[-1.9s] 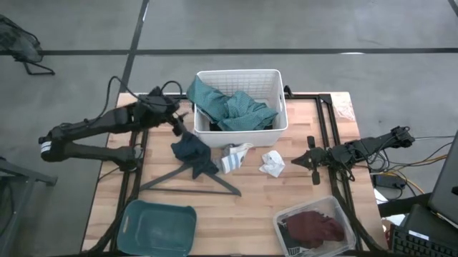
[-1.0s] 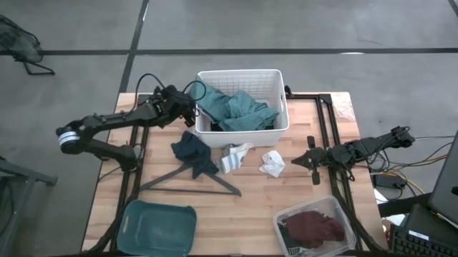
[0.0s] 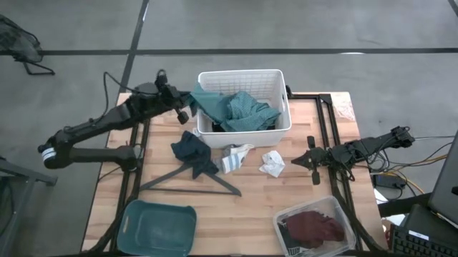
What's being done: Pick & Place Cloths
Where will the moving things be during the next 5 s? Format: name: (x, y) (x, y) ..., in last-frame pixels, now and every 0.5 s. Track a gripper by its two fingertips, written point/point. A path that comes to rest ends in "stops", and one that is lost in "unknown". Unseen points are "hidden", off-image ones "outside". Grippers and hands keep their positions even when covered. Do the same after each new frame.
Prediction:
robot's left gripper: (191, 92)/(191, 92) (210, 75)/(210, 75) (232, 75)/(232, 75) (226, 96)/(227, 98) (220, 88)/(225, 98) (209, 90)/(213, 101) (202, 119)/(203, 132) (198, 147)/(194, 161) (197, 152)/(193, 166) (193, 152)/(190, 166) (185, 153)/(182, 166)

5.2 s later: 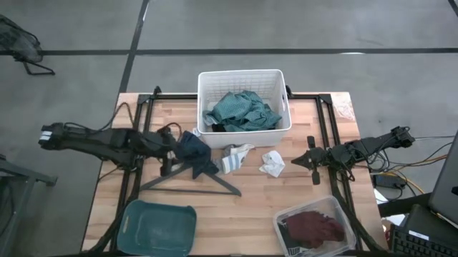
dark navy cloth: (195, 153) (195, 153) (196, 154) (199, 157) (208, 168) (223, 175) (237, 182) (245, 188) stops
white sock with blue stripes: (236, 158) (236, 158) (236, 158) (236, 158) (240, 160) (242, 162) stops
gray patterned sock: (215, 163) (215, 163) (216, 163) (217, 164) (223, 169) hidden hidden (225, 171) stops
robot's left gripper: (183, 148)/(184, 160) (190, 144)/(193, 156) (192, 148)/(195, 159) (197, 158)/(197, 158) (207, 154)/(207, 154) (215, 158)/(215, 159) (236, 166)/(235, 166) (248, 171)/(247, 177) (237, 165)/(232, 180) (226, 167)/(219, 182) (204, 159)/(200, 173)

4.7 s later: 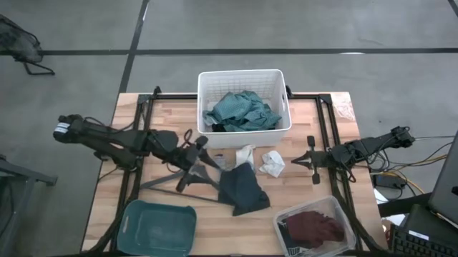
dark navy cloth: (243, 190) (243, 190) (243, 190) (243, 190) (243, 190) (247, 188) (263, 182) (289, 192) (308, 222) (302, 228) (302, 227)
robot's left gripper: (219, 166)/(213, 181) (194, 157)/(190, 170) (183, 156)/(179, 169) (175, 155)/(171, 168) (175, 160)/(171, 172) (178, 154)/(175, 166) stops
robot's right gripper: (291, 162)/(291, 162) (290, 157)/(290, 157) (281, 169)/(281, 168) (252, 188)/(252, 180) (245, 196)/(244, 184) (245, 188)/(245, 188) (257, 170)/(257, 170) (300, 182)/(300, 182) (306, 210)/(306, 210) (299, 230)/(299, 230) (294, 225)/(294, 223)

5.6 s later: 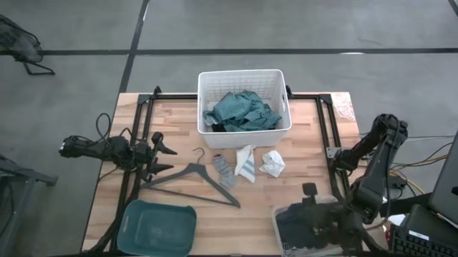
robot's left gripper: (178, 155)/(175, 167) (178, 155)/(175, 167) (178, 155)/(175, 167) (178, 155)/(175, 167) (178, 155)/(175, 167) (178, 155)/(175, 167) (178, 155)/(175, 167) (178, 155)/(175, 167) (178, 155)/(175, 167) (168, 149)/(162, 162) (189, 155)/(185, 167)
robot's right gripper: (289, 221)/(288, 212) (277, 188)/(277, 188) (278, 171)/(278, 171) (290, 164)/(290, 164) (295, 163)/(295, 163) (293, 158)/(293, 158) stops

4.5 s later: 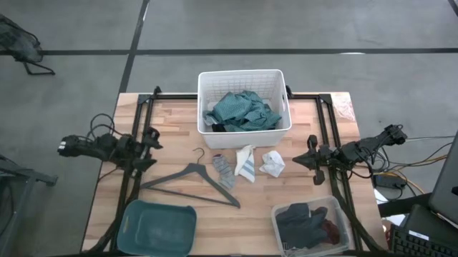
gray patterned sock: (225, 171) (225, 171) (225, 171) (225, 171) (225, 171) (226, 172) (225, 170) (196, 196) (174, 219) (171, 228) (173, 227)
robot's left gripper: (168, 149)/(162, 162) (189, 155)/(185, 167) (213, 164)/(211, 177) (225, 165)/(223, 177) (227, 163)/(225, 174) (226, 169)/(226, 169) (222, 167)/(222, 168) (193, 185)/(193, 186) (171, 209)/(171, 210) (167, 223)/(167, 224) (171, 223)/(171, 225)

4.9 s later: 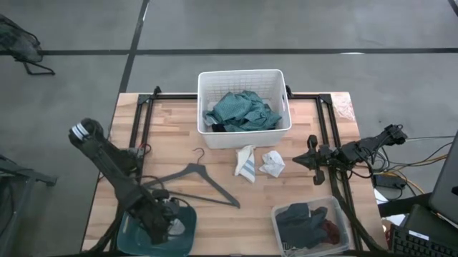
robot's left gripper: (170, 224)/(170, 225) (174, 218)/(175, 229) (177, 223)/(176, 237) (192, 215)/(189, 230) (207, 194)/(207, 210) (219, 187)/(220, 202) (231, 187)/(231, 201) (239, 182)/(238, 196) (242, 177)/(242, 190) (244, 168)/(245, 180) (245, 171)/(245, 180)

